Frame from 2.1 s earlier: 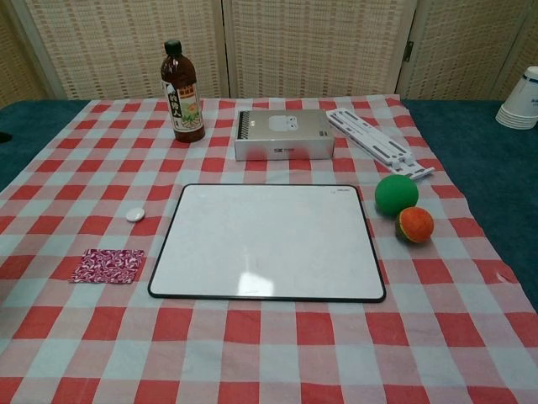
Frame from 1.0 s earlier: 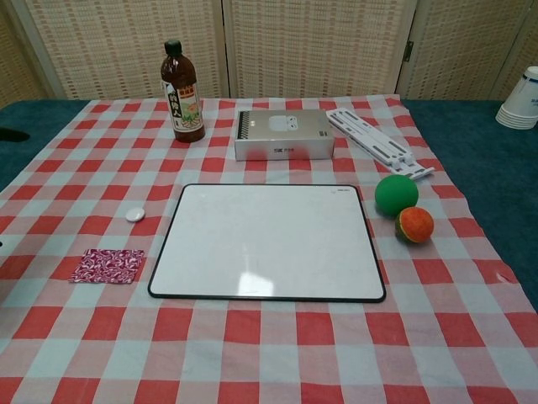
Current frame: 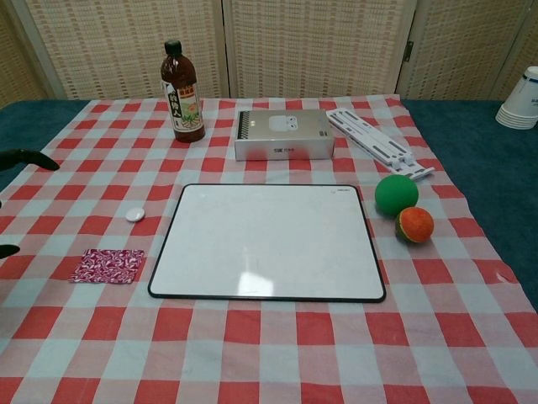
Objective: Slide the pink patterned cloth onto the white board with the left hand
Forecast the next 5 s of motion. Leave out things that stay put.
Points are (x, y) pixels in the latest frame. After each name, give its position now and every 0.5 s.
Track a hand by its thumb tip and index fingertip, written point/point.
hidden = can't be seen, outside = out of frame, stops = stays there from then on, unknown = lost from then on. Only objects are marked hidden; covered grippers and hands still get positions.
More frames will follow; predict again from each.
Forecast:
pink patterned cloth: (108, 266) (108, 266) (108, 266) (108, 266) (108, 266) (108, 266) (107, 267) (110, 263) (157, 249) (235, 236) (266, 226)
left robot hand: (18, 249)/(57, 167) (46, 262)/(83, 205) (59, 269)/(86, 216) (62, 275)/(84, 226) (78, 284)/(98, 235) (83, 287)/(101, 243) (84, 287)/(99, 248) (86, 281)/(101, 244) (131, 267)/(146, 230) (211, 253)/(222, 217) (244, 243)/(252, 209)

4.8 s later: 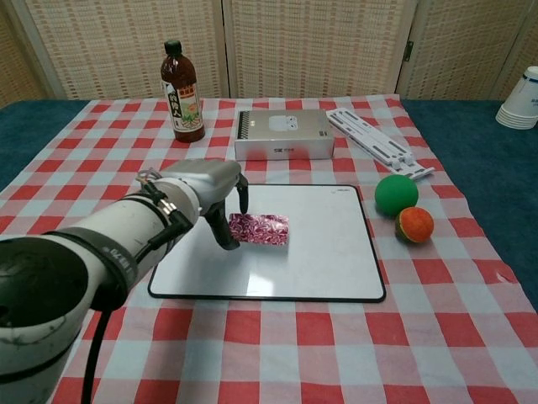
pink patterned cloth: (258, 229) (279, 221) (278, 228) stops
round white magnet: hidden (135, 215) (135, 215) (135, 215) (135, 215) (135, 215) (135, 215) (138, 212) (160, 203) (235, 209) (271, 213)
left robot hand: (235, 246)/(244, 212) (257, 239)/(264, 205) (199, 211)/(208, 180) (157, 210)/(166, 184) (135, 220)/(144, 197) (133, 223)/(140, 202) (132, 223)/(138, 204) (134, 221)/(137, 205) (155, 212)/(159, 195) (230, 221)/(235, 200) (266, 226)/(271, 204)

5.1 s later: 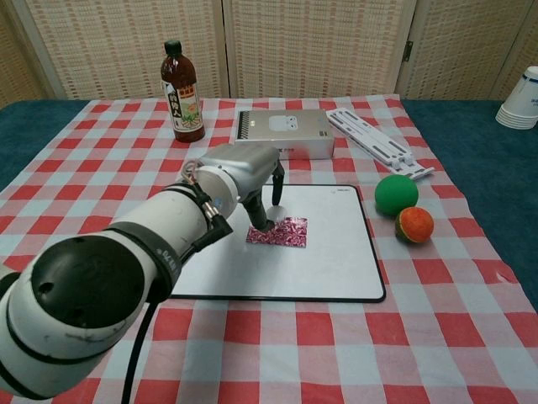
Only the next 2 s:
round white magnet: (276, 214) (282, 222) (282, 227) stops
left robot hand: (271, 226)/(276, 205) (275, 233)/(281, 213) (278, 231)/(281, 210) (261, 214)/(264, 192) (157, 182)/(185, 108)

